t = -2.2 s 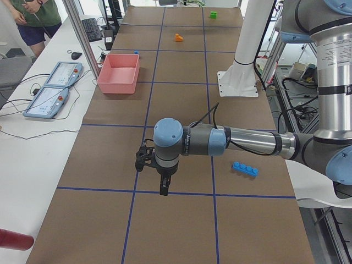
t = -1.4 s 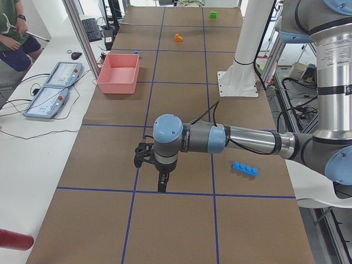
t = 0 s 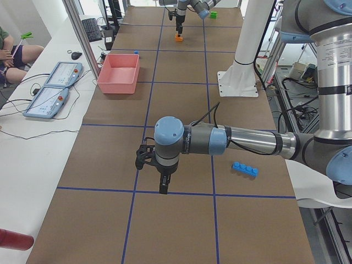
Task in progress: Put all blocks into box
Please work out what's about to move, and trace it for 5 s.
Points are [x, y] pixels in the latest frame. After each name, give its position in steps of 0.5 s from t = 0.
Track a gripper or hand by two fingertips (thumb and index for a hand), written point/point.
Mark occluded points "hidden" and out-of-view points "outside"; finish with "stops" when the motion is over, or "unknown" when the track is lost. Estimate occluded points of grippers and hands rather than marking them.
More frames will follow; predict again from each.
orange block: [179, 38] [179, 38] [178, 38] [177, 38] [162, 37] [147, 37] [135, 46] [125, 57] [124, 63] [126, 67] [127, 70]
robot's left gripper: [164, 191]/[168, 170] [164, 191]/[168, 170] [164, 190]/[168, 170] [164, 191]/[168, 170] [164, 190]/[168, 170] [163, 189]/[167, 169] [163, 189]/[167, 169] [163, 189]/[167, 169] [163, 187]/[167, 167] [157, 181]/[162, 162] [147, 162]/[156, 145]
robot's right gripper: [178, 37]/[177, 31] [179, 38]/[177, 33] [179, 41]/[178, 36] [178, 39]/[177, 37] [166, 35]/[166, 34] [148, 37]/[149, 36] [129, 47]/[130, 45] [123, 60]/[124, 57] [123, 65]/[125, 59] [119, 60]/[122, 53] [119, 46]/[122, 39]

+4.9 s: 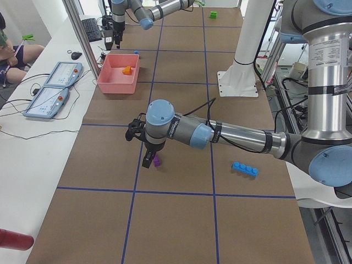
purple block: [157, 161] [157, 161] [157, 161] [157, 161] [156, 157] [152, 144] [149, 130] [143, 111] [133, 83] [128, 74] [128, 78]
hand on the left: [14, 53]/[15, 56] [14, 55]/[15, 59] [14, 58]/[15, 62] [14, 61]/[15, 64] stops
hand on the right: [11, 61]/[10, 65] [21, 55]/[21, 59] [30, 49]/[32, 52] [39, 44]/[42, 47] [40, 44]/[43, 48] stops
robot's left gripper: [148, 165]/[156, 148] [151, 157]/[161, 143] [150, 162]/[163, 152] [148, 164]/[162, 155] [148, 163]/[160, 155] [153, 161]/[157, 157] [151, 146]/[155, 142] [144, 110]/[145, 105] [135, 80]/[135, 75] [129, 71]/[128, 67] [126, 73]/[126, 69]
robot's right gripper: [118, 49]/[120, 42] [132, 34]/[133, 27] [158, 19]/[157, 13] [170, 14]/[169, 8] [172, 14]/[170, 8] [172, 14]/[170, 8] [171, 15]/[169, 9] [168, 17]/[167, 11] [166, 20]/[164, 14] stops

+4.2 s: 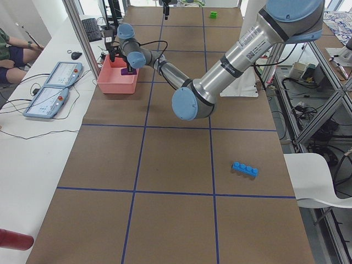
purple block: [129, 72] [128, 76] [128, 80] [127, 83] stops
small blue block: hidden hidden hidden [136, 53] [136, 53] [136, 53] [136, 53] [136, 53] [135, 52] [129, 48] [127, 55]
robot's left gripper: [131, 74]/[131, 69] [128, 71]/[128, 67] [126, 74]/[126, 70] [126, 71]/[126, 62] [135, 78]/[138, 68] [152, 98]/[157, 87] [156, 100]/[161, 89] stops
robot's right gripper: [166, 20]/[164, 14] [166, 20]/[164, 14] [165, 21]/[164, 15] [163, 23]/[162, 17] [153, 31]/[152, 25] [143, 42]/[142, 36] [136, 54]/[136, 47] [135, 57]/[136, 51] [135, 56]/[135, 53] [128, 48]/[129, 46] [118, 45]/[119, 43]

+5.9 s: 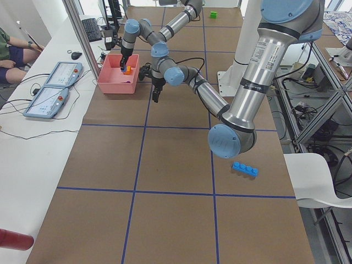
small blue block: [123, 69] [123, 75] [123, 80] stops
hand on the left: [14, 62]/[15, 65] [14, 62]/[15, 65] [14, 61]/[15, 65] [11, 64]/[12, 68] [7, 67]/[9, 72] [6, 70]/[8, 74] [10, 69]/[11, 73] [14, 68]/[15, 72] stops
robot's left gripper: [156, 102]/[160, 91] [156, 103]/[160, 92] [159, 107]/[163, 96] [170, 121]/[173, 109] [192, 135]/[196, 123] [212, 149]/[216, 138] [222, 164]/[226, 152] [231, 170]/[235, 158] [238, 170]/[242, 158] [242, 170]/[245, 162] [243, 171]/[245, 164]
robot's right gripper: [122, 69]/[123, 66] [121, 71]/[125, 64] [122, 64]/[126, 57] [134, 50]/[137, 43] [155, 33]/[155, 27] [175, 21]/[174, 15] [186, 12]/[184, 6] [192, 9]/[190, 3] [194, 7]/[192, 1] stops

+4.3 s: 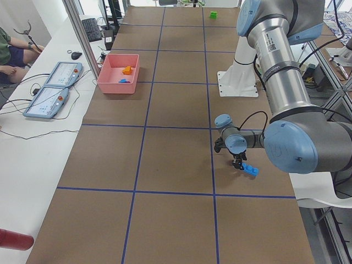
long blue block: [245, 169] [245, 168] [244, 163] [239, 146] [217, 121] [191, 95] [165, 68] [145, 60] [127, 53] [125, 62] [125, 72]
robot's left gripper: [242, 170]/[245, 161] [243, 171]/[245, 163] [243, 168]/[244, 163] [239, 151]/[240, 146] [216, 122]/[216, 117] [190, 95]/[190, 90] [165, 72]/[164, 67] [142, 60]/[141, 56] [126, 55]/[125, 52] [119, 59]/[118, 56] [123, 59]/[121, 55]
robot's right gripper: [194, 7]/[192, 1] [194, 7]/[191, 1] [194, 7]/[191, 1] [193, 7]/[191, 1] [193, 7]/[191, 1] [193, 7]/[190, 1] [193, 4]/outside [195, 1]/outside [200, 0]/outside outside [206, 2]/outside

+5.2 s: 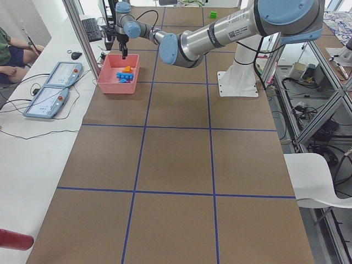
hand on the right: [36, 48]/[39, 52] [36, 48]/[39, 52] [36, 48]/[39, 52] [36, 47]/[39, 52] [36, 47]/[39, 52] [36, 47]/[39, 52] [34, 50]/[35, 55] [31, 54]/[30, 59] [29, 57]/[29, 62] [30, 57]/[30, 63] [31, 58]/[31, 64]
robot's left gripper: [124, 59]/[122, 52] [127, 60]/[127, 51] [126, 85]/[131, 76] [114, 131]/[125, 119] [122, 177]/[134, 160] [139, 200]/[148, 180] [146, 203]/[154, 183] [146, 202]/[153, 182] [145, 200]/[153, 180] stops
robot's right gripper: [207, 2]/outside [211, 3]/outside [215, 5]/[213, 0] [215, 9]/[214, 4] [216, 10]/[216, 5] [216, 11]/[215, 6] [215, 11]/[215, 6] [214, 12]/[214, 7] [213, 14]/[212, 10] [214, 16]/[213, 12] [215, 16]/[214, 13]

